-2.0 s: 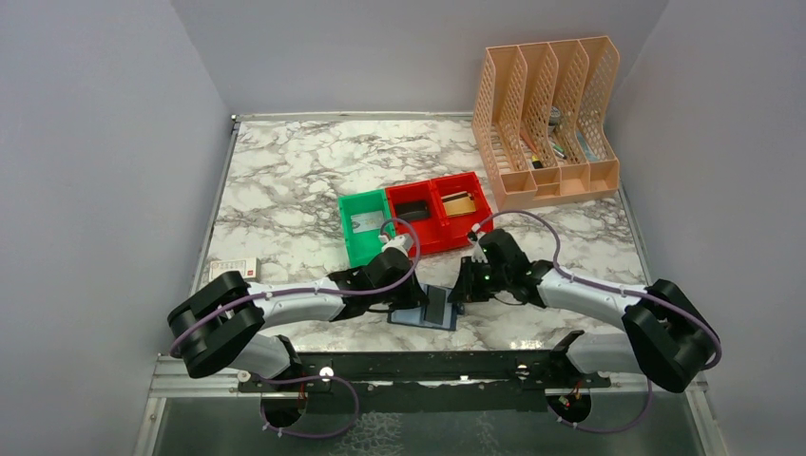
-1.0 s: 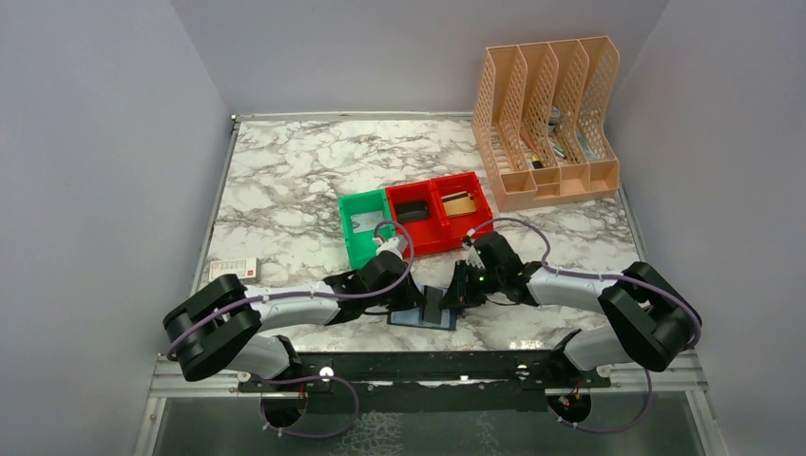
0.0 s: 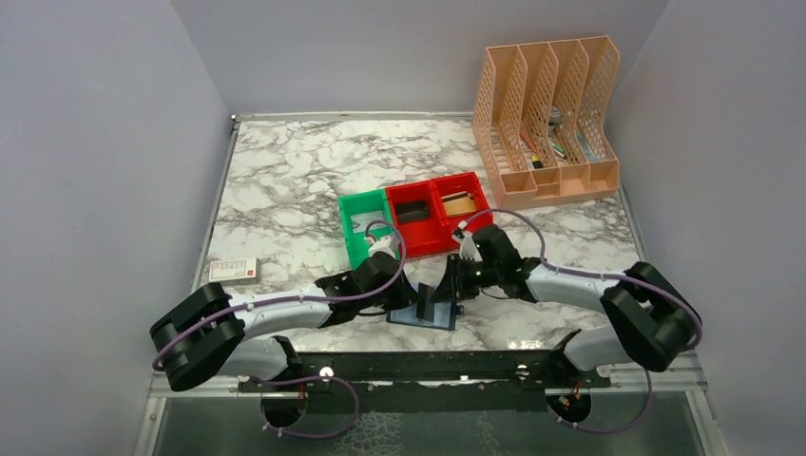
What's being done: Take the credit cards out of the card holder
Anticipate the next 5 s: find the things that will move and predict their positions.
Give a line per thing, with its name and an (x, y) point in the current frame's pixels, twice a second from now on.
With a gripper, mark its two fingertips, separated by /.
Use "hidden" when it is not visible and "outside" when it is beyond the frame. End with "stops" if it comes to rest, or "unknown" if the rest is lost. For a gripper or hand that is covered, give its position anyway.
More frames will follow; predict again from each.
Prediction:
black credit card: (426, 301) (425, 301) (413, 292) (404, 279) (405, 272) (417, 268) (422, 268) (424, 268) (431, 262) (442, 234) (431, 217)
robot's left gripper: (419, 296)/(419, 296) (420, 303)/(425, 302) (412, 293)/(412, 293) (401, 280)/(402, 280) (406, 274)/(406, 274) (415, 270)/(415, 270) (420, 270)/(420, 270) (422, 271)/(422, 271) (413, 272)/(423, 273) (371, 262)/(401, 260) (329, 245)/(367, 246)
robot's right gripper: (432, 299)/(435, 299) (431, 306)/(434, 306) (435, 300)/(439, 300) (439, 270)/(455, 268) (433, 270)/(447, 268) (425, 269)/(431, 268) (426, 270)/(427, 269) (428, 272)/(427, 272) (435, 266)/(435, 266) (449, 237)/(450, 237) (442, 227)/(443, 226)

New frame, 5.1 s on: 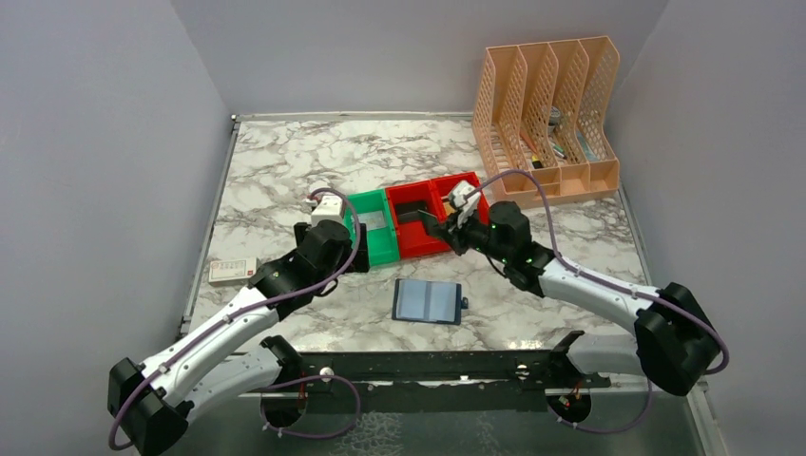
black credit card: (426, 215) (408, 212) hidden hidden hidden hidden (412, 212) stops
robot's left gripper: (325, 248)/(364, 249) (288, 240)/(327, 235) stops
robot's right gripper: (433, 228)/(434, 227) (418, 205)/(419, 204) (415, 206)/(416, 204) (413, 207)/(413, 205) (413, 213)/(413, 208) (411, 213)/(412, 206) (407, 200)/(426, 186) (411, 269)/(434, 261) (408, 297)/(434, 289) (407, 295)/(435, 284) (395, 298)/(422, 287)

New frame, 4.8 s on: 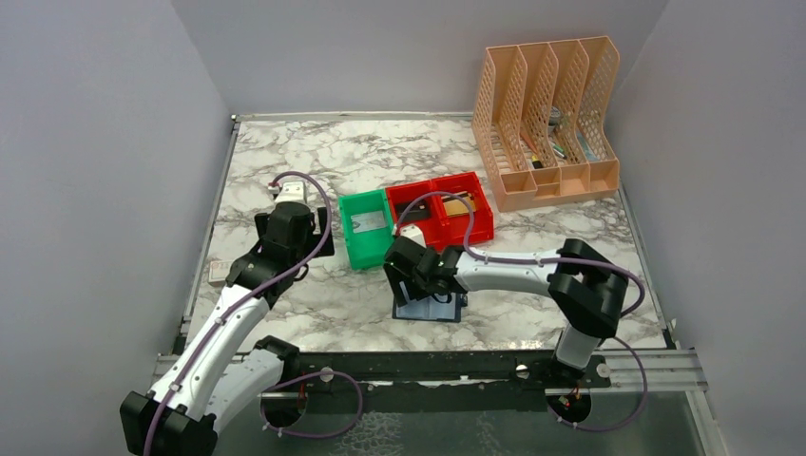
blue card holder: (427, 300) (418, 297) (415, 304) (416, 309) (418, 300) (419, 292) (419, 290) (419, 290) (419, 290) (419, 290) (411, 293)
robot's left gripper: (284, 239)/(324, 235) (288, 240)/(328, 237) (343, 258)/(372, 257) (388, 293)/(411, 296) (359, 280)/(386, 277) (337, 285)/(367, 280) stops
robot's right gripper: (399, 297)/(427, 286) (396, 294)/(414, 286) (400, 294)/(407, 291) (402, 296)/(408, 294) (397, 296)/(412, 287) (394, 293)/(418, 279) (394, 289)/(418, 278) (395, 289)/(414, 280) (391, 290)/(415, 280) (393, 290)/(414, 280) (398, 286)/(407, 282)

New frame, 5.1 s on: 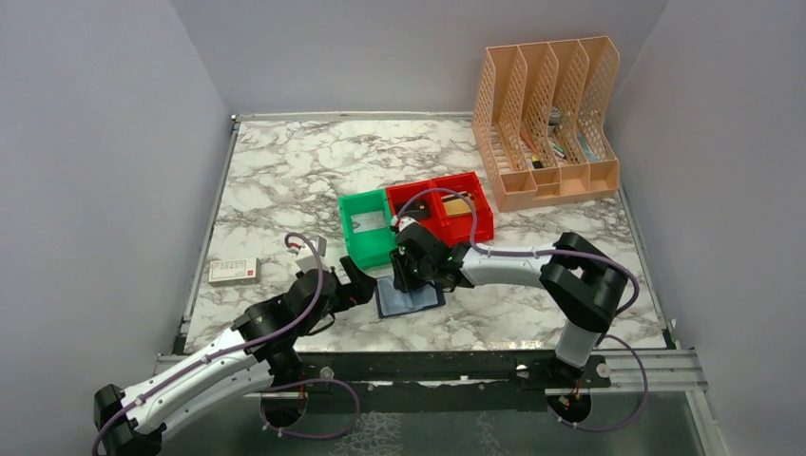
blue card holder: (409, 293) (413, 299) (416, 304) (419, 304) (424, 303) (441, 300) (444, 300) (443, 299) (436, 299) (424, 299) (424, 299)
robot's left gripper: (345, 288)/(375, 281) (374, 298)/(397, 295) (391, 297)/(412, 294) (406, 298)/(424, 297) (415, 299)/(430, 300) (433, 296)/(448, 298) (456, 305)/(470, 309) (431, 293)/(449, 298) (378, 290)/(402, 291) (360, 294)/(385, 291) (354, 292)/(379, 288)
robot's right gripper: (396, 287)/(402, 284) (397, 286)/(402, 284) (404, 292)/(408, 291) (404, 292)/(410, 292) (404, 293)/(416, 292) (424, 278)/(444, 279) (453, 263)/(478, 265) (442, 276)/(458, 275) (417, 290)/(434, 285) (402, 297)/(424, 283) (402, 295)/(427, 280)

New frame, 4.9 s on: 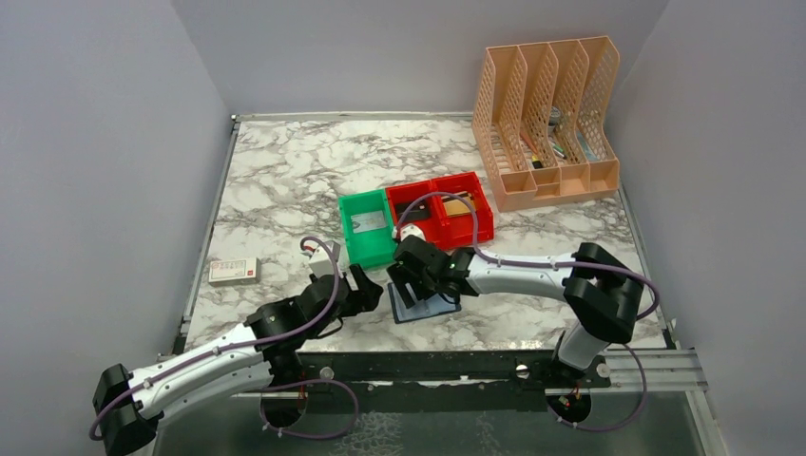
robot's left gripper: (356, 292)/(381, 288) (351, 291)/(376, 285) (351, 292)/(377, 287) (359, 294)/(384, 290) (381, 297)/(404, 295) (394, 290)/(416, 289) (396, 290)/(420, 289) (408, 291)/(430, 290) (417, 291)/(438, 290) (424, 288)/(443, 288) (443, 277)/(462, 278)
robot's right gripper: (404, 296)/(429, 281) (399, 293)/(421, 280) (396, 296)/(420, 281) (400, 289)/(413, 282) (404, 285)/(413, 282) (406, 284)/(413, 282) (406, 284)/(413, 282) (405, 284)/(413, 282) (406, 284)/(416, 282) (413, 282)/(424, 281) (431, 266)/(450, 267)

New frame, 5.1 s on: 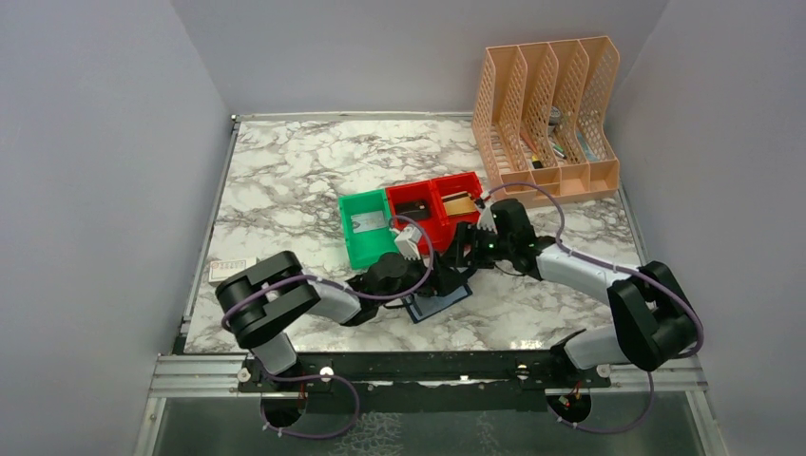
robot's left gripper: (447, 277)/(466, 277) (450, 271)/(468, 272) (395, 276)/(418, 273) (363, 286)/(388, 280) (368, 286)/(393, 281) (397, 287)/(420, 285) (429, 283)/(450, 283) (430, 288)/(451, 287) (425, 291)/(447, 290) (445, 289)/(467, 290) (462, 290)/(483, 292)
robot's right gripper: (439, 262)/(459, 264) (449, 260)/(466, 259) (423, 277)/(440, 269) (408, 289)/(427, 275) (412, 283)/(424, 275) (426, 277)/(433, 275) (432, 278)/(437, 278) (433, 279)/(438, 280) (433, 280)/(438, 280) (430, 274)/(442, 274) (453, 253)/(468, 254)

